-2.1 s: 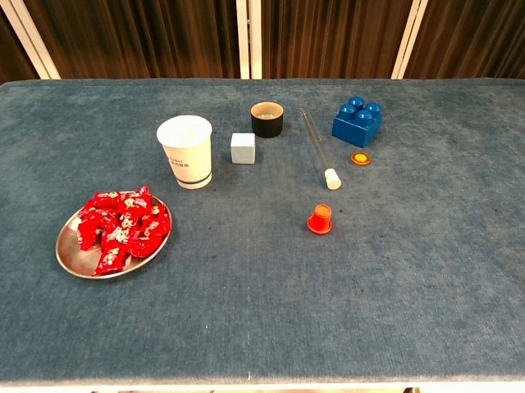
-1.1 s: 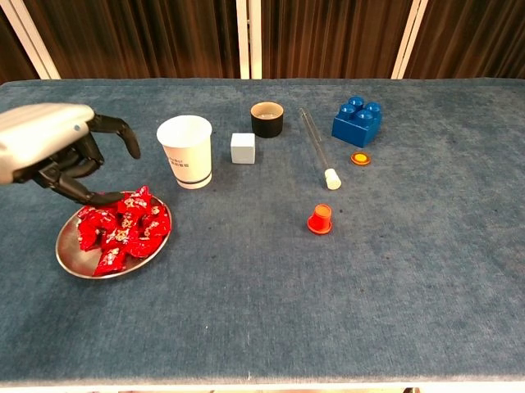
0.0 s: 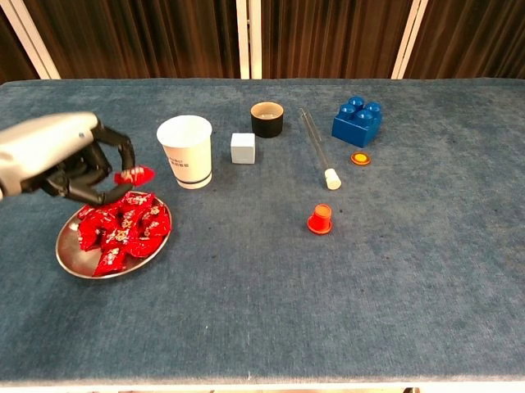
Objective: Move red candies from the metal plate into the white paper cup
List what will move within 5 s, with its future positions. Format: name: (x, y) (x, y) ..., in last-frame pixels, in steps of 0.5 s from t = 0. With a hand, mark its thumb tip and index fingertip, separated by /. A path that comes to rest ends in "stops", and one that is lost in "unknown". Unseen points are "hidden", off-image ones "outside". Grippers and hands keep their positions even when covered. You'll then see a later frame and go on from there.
red wrapped candy: (135, 176) (168, 114) hidden hidden hidden hidden hidden hidden hidden hidden hidden
red wrapped candy: (102, 219) (102, 219) (102, 219) (102, 219) (102, 219) (103, 218) (113, 196) (166, 116) hidden hidden hidden
five-fingered robot hand: (130, 187)/(129, 170) (164, 123)/(161, 107) (161, 117)/(165, 91) (114, 154)/(126, 121) (93, 207)/(104, 180) (101, 227)/(108, 204) (114, 202)/(112, 186) (165, 123)/(163, 106) (153, 122)/(156, 96) (110, 157)/(121, 127) (94, 205)/(105, 182)

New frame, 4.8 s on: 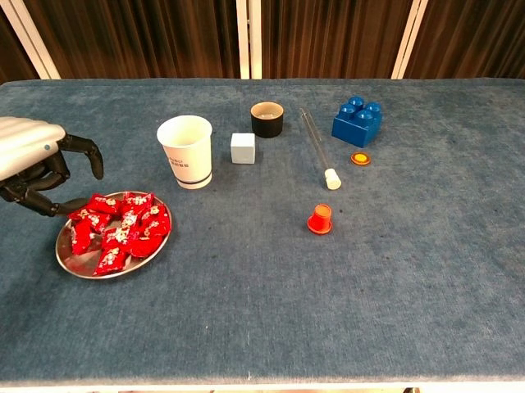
red wrapped candy: (105, 205) (106, 205) (103, 208) (99, 210) (146, 112) (180, 112) (182, 129) (182, 139) stops
red wrapped candy: (90, 217) (93, 218) (81, 219) (78, 224) (79, 225) (79, 225) (79, 225) (79, 224) (81, 224) (87, 216) (152, 137)
red wrapped candy: (81, 237) (83, 236) (81, 241) (82, 246) (82, 246) (82, 246) (82, 246) (82, 247) stops
five-fingered robot hand: (88, 201)/(99, 178) (104, 211)/(113, 188) (103, 219)/(108, 197) (110, 221)/(103, 201) (152, 122)/(146, 103) (185, 120)/(182, 104) (119, 163)/(124, 141) (77, 206)/(89, 180) (72, 238)/(87, 213) (91, 226)/(89, 208) (157, 145)/(151, 130)

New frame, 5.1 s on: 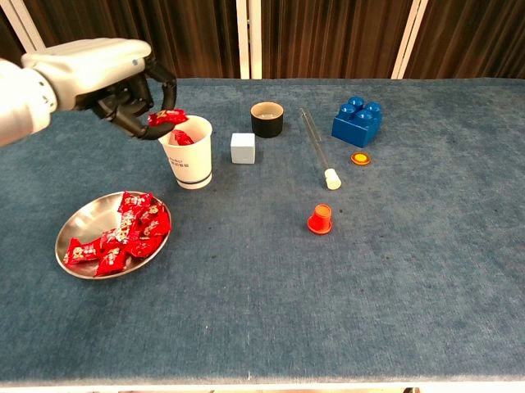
red wrapped candy: (167, 118) (182, 141) (185, 145) stops
red wrapped candy: (83, 251) (83, 251) (83, 251) (83, 251) (84, 250) (84, 247) (98, 224) (156, 134) (183, 110) (184, 133) (184, 133)
red wrapped candy: (118, 237) (118, 237) (118, 237) (118, 237) (118, 237) (119, 237) (122, 235) (129, 233) stops
five-fingered robot hand: (173, 126)/(167, 111) (177, 130)/(182, 104) (115, 158)/(123, 128) (95, 218)/(105, 186) (87, 256)/(98, 226) (84, 258)/(86, 234) (103, 234)/(98, 215) (159, 143)/(154, 126) (180, 115)/(177, 95) (147, 131)/(154, 98) (103, 175)/(111, 147)

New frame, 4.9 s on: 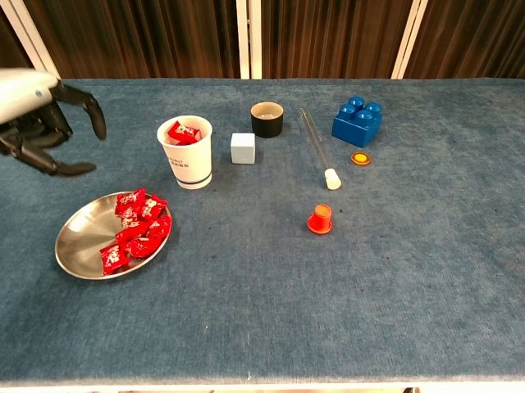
red wrapped candy: (152, 208) (152, 208) (152, 208) (154, 213) (157, 218) (148, 203) (153, 112) (174, 108) (182, 127) (187, 137) (187, 137)
red wrapped candy: (131, 232) (131, 232) (131, 232) (126, 238) (121, 241) stops
red wrapped candy: (114, 258) (114, 258) (114, 258) (106, 263) (100, 263) stops
red wrapped candy: (142, 247) (142, 247) (142, 247) (137, 252) (130, 256) stops
red wrapped candy: (159, 228) (159, 228) (159, 228) (158, 233) (154, 239) stops
five-fingered robot hand: (95, 167)/(103, 138) (136, 206)/(144, 183) (145, 213)/(151, 191) (148, 224)/(153, 201) (152, 230)/(157, 208) (146, 215)/(146, 192) (156, 124)/(152, 102) (176, 119)/(171, 98) (133, 136)/(135, 114) (117, 169)/(120, 148) (126, 205)/(129, 186)

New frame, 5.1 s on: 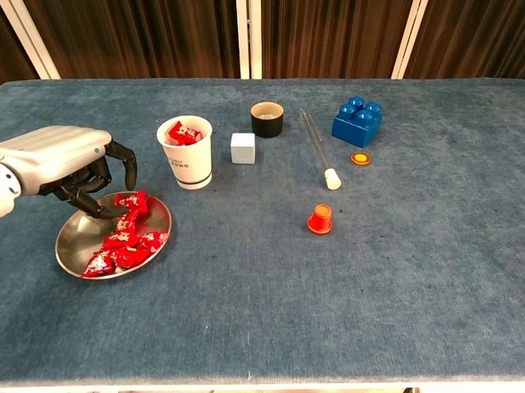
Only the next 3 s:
red wrapped candy: (131, 202) (131, 203) (131, 199) (124, 134) (168, 114) (172, 127) (173, 132)
five-fingered robot hand: (127, 210)/(130, 189) (130, 216)/(132, 193) (134, 208)/(131, 190) (128, 143)/(124, 125) (170, 122)/(165, 105) (141, 127)/(144, 100) outside

